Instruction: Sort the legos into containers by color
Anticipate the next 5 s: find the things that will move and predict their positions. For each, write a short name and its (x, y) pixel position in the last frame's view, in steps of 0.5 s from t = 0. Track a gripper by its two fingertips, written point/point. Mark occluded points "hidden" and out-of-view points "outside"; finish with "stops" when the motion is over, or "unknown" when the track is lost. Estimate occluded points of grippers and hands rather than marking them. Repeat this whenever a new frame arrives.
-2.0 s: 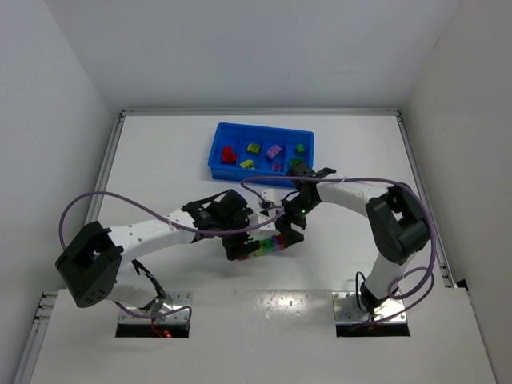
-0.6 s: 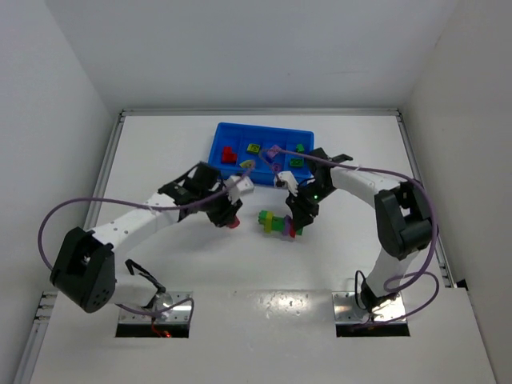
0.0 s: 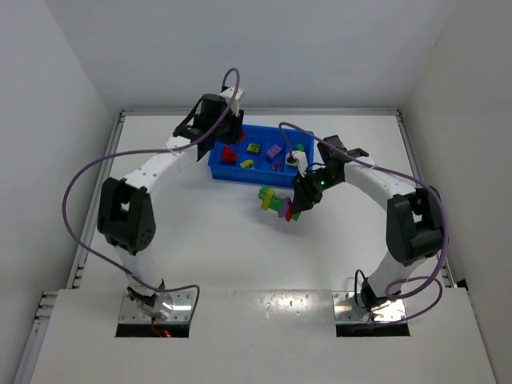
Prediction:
red rounded lego with printed face: (240, 135) (232, 150) (230, 154) hidden (230, 154) stops
small green lego brick: (264, 193) (265, 184) (262, 181) (260, 178) (259, 178) (251, 167) (248, 162) (250, 167) (252, 170) (250, 167) (229, 145)
long lime lego brick: (268, 198) (269, 190) (265, 187) (262, 185) (261, 184) (255, 171) (252, 165) (255, 170) (256, 174) (258, 177) (266, 185)
green square lego brick: (274, 202) (275, 194) (272, 192) (269, 190) (267, 188) (270, 189) (270, 215) (268, 229) stops
green square lego brick: (278, 205) (280, 196) (276, 194) (274, 193) (272, 190) (276, 191) (276, 215) (274, 228) stops
purple rounded lego: (285, 207) (285, 200) (282, 198) (280, 196) (278, 193) (282, 194) (282, 215) (281, 227) stops
red sloped lego: (290, 211) (290, 204) (288, 202) (286, 200) (284, 198) (288, 199) (289, 215) (288, 227) stops
small green lego brick: (295, 214) (295, 207) (293, 205) (291, 204) (290, 201) (293, 202) (295, 215) (293, 226) stops
robot's left gripper: (232, 131)/(240, 134) (216, 138)/(232, 141) (238, 141)/(246, 147) (257, 162)/(257, 169) (262, 169)/(261, 174) (260, 170)/(260, 172) (248, 145)/(249, 148) (254, 158)/(254, 161) (258, 163)/(257, 166) (256, 163)/(256, 165) (230, 137)/(232, 139)
robot's right gripper: (291, 212)/(294, 207) (293, 205)/(296, 201) (290, 201)/(291, 196) (288, 199)/(288, 195) (287, 197)/(287, 193) (288, 196)/(288, 192) (294, 211)/(295, 205) (277, 183)/(280, 177) (258, 166)/(259, 162) (255, 172)/(255, 170) (263, 176)/(264, 173)

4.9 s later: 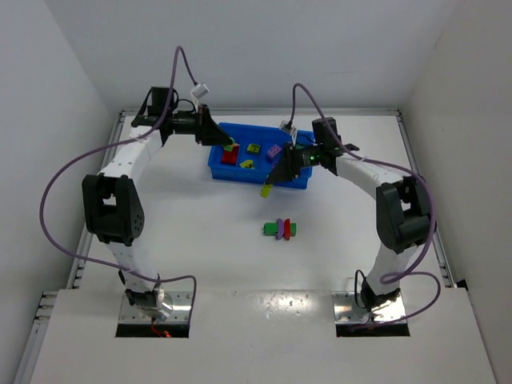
small green lego brick: (229, 145) (230, 150) (250, 158) (283, 156) (300, 162) (301, 167) stops
long lime lego brick: (267, 187) (256, 163) hidden (251, 154) hidden hidden (251, 154) stops
green square lego brick: (267, 229) (267, 229) (267, 229) (267, 229) (267, 229) (267, 229) (267, 229) (267, 229) (266, 228) (261, 213) (259, 191)
green square lego brick: (274, 229) (274, 229) (274, 229) (274, 229) (274, 229) (274, 229) (274, 229) (274, 229) (272, 229) (268, 214) (266, 193)
purple rounded lego: (280, 229) (280, 229) (280, 229) (280, 229) (280, 229) (280, 229) (280, 229) (280, 229) (279, 229) (274, 216) (271, 195)
red sloped lego: (287, 229) (287, 229) (287, 229) (287, 229) (287, 229) (287, 229) (287, 229) (287, 229) (286, 230) (281, 219) (278, 199)
robot's left gripper: (232, 139)/(234, 142) (228, 141)/(231, 145) (245, 145)/(250, 150) (283, 152)/(289, 157) (287, 143)/(304, 153) (252, 103)/(274, 113) (223, 150)/(241, 167) (215, 156)/(234, 172) (209, 155)/(229, 170) (231, 180)/(241, 190) (256, 174)/(262, 178)
robot's right gripper: (265, 181)/(266, 179) (252, 141)/(257, 138) (253, 134)/(270, 127) (332, 164)/(357, 155) (337, 187)/(361, 180) (313, 189)/(331, 176) (304, 237)/(308, 216) (297, 237)/(297, 217) (290, 234)/(290, 227) (287, 220)/(287, 211) (284, 205)/(286, 197)

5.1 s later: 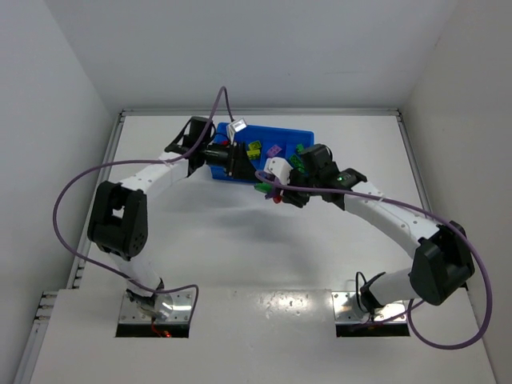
green square lego brick: (259, 186) (258, 182) (246, 174) (235, 174) (225, 174) (222, 174) (231, 169) (238, 169) (230, 169) (218, 173) (225, 184)
green square lego brick: (266, 188) (265, 185) (253, 176) (242, 175) (231, 175) (229, 175) (237, 170) (244, 170) (237, 170) (224, 174) (230, 186)
purple rounded lego: (271, 190) (270, 187) (259, 177) (248, 176) (238, 175) (236, 175) (244, 171) (251, 172) (259, 169) (273, 155) (263, 163)
red sloped lego: (278, 194) (277, 190) (266, 178) (255, 177) (245, 176) (244, 176) (252, 173) (259, 175) (266, 174) (279, 161) (270, 167)
small green lego brick: hidden hidden hidden hidden (298, 149) (296, 160) hidden hidden hidden (296, 159) (296, 159)
robot's left gripper: (257, 177)/(263, 180) (260, 178)/(262, 178) (246, 170)/(248, 171) (240, 174)/(242, 176) (223, 169)/(227, 172) (220, 168)/(224, 171) (231, 163)/(231, 164) (241, 165)/(241, 166) (227, 163)/(228, 164) (215, 167)/(218, 169) (227, 179)/(230, 181)
robot's right gripper: (283, 199)/(285, 190) (282, 195)/(285, 186) (294, 212)/(296, 204) (283, 208)/(287, 203) (286, 138)/(293, 138) (287, 149)/(303, 152) (274, 164)/(277, 169) (260, 170)/(261, 171) (267, 168)/(267, 169) (280, 154)/(281, 157) (268, 162)/(268, 165)

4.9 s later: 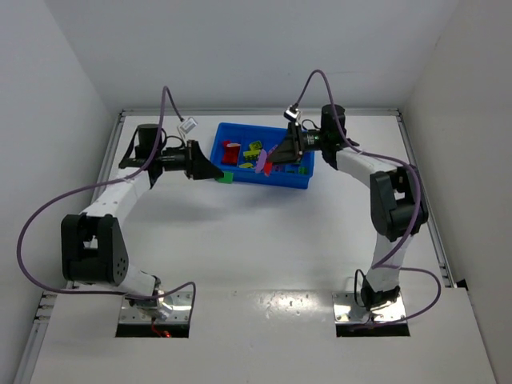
green square lego brick: (222, 177) (234, 206) (240, 221) stops
green square lego brick: (229, 178) (235, 211) (242, 226) stops
purple rounded lego: (262, 161) (267, 171) (270, 181) (266, 185) (259, 186) (256, 184) (225, 170) (199, 167) (193, 167) (223, 162) (261, 157)
red sloped lego: (269, 165) (274, 175) (278, 185) (274, 188) (267, 189) (267, 186) (270, 160) (243, 151) (227, 157) (224, 160) (224, 160)
robot's left gripper: (222, 172)/(224, 174) (237, 200)/(242, 203) (251, 191)/(255, 195) (257, 181)/(255, 186) (261, 177)/(260, 181) (261, 177)/(261, 179) (223, 161)/(228, 164) (190, 158)/(198, 159) (183, 156)/(191, 157) (217, 159)/(224, 161) (260, 143)/(267, 145)
robot's right gripper: (268, 159)/(268, 162) (273, 168)/(272, 170) (278, 183)/(277, 185) (274, 181)/(273, 183) (265, 185)/(264, 186) (265, 181)/(264, 182) (275, 154)/(276, 155) (240, 144)/(244, 143) (228, 142)/(239, 140) (247, 142)/(265, 136) (324, 179)/(346, 171)

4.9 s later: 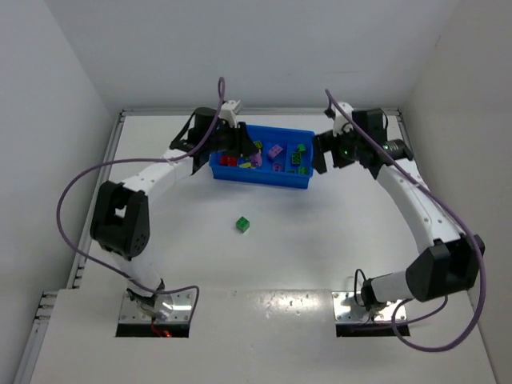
green square lego brick: (241, 223) (241, 223) (241, 223) (241, 223) (241, 224) (241, 225) (241, 225) (242, 227) (242, 221) (241, 205) (240, 183)
green square lego brick: (245, 226) (245, 226) (245, 226) (245, 226) (245, 226) (245, 226) (245, 226) (245, 227) (245, 218) (244, 200) (245, 178)
purple rounded lego: (256, 158) (274, 155) (273, 161) (272, 164) hidden (272, 164) (272, 164) (272, 164) hidden hidden hidden
robot's left gripper: (251, 148)/(258, 149) (270, 146)/(277, 147) (264, 143)/(283, 146) (204, 112)/(225, 115) (171, 155)/(188, 153) (175, 161)/(190, 161) (173, 162)/(189, 162) (173, 162)/(188, 162) (175, 166)/(189, 164) (201, 182)/(208, 185) (230, 172)/(235, 181)
robot's right gripper: (313, 164)/(339, 154) (337, 178)/(352, 180) (325, 180)/(338, 182) (282, 163)/(295, 157) (240, 224)/(240, 208) (253, 236)/(249, 218) (249, 235)/(243, 216) (243, 230)/(238, 217) (245, 231)/(242, 223) (247, 198)/(248, 192) (242, 178)/(242, 178)

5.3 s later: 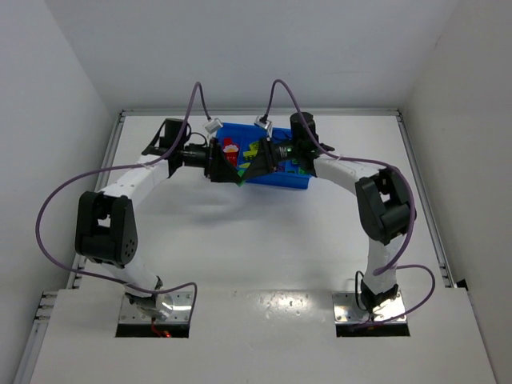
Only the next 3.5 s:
green square lego brick: (240, 181) (240, 183) (234, 176) (255, 149) (288, 142) (299, 155) stops
green square lego brick: (244, 175) (249, 167) (293, 152) (295, 164) (296, 169) stops
robot's left gripper: (239, 172)/(242, 179) (241, 178)/(242, 181) (232, 168)/(238, 171) (252, 143)/(259, 146) (288, 136)/(294, 139) (288, 145)/(303, 152) (277, 122)/(297, 130) (201, 117)/(225, 120)
robot's right gripper: (242, 177)/(242, 177) (249, 167)/(249, 167) (290, 154)/(294, 155) (294, 154)/(311, 154) (327, 139)/(349, 142) (333, 153)/(354, 158) (318, 142)/(341, 142) (289, 142)/(310, 141)

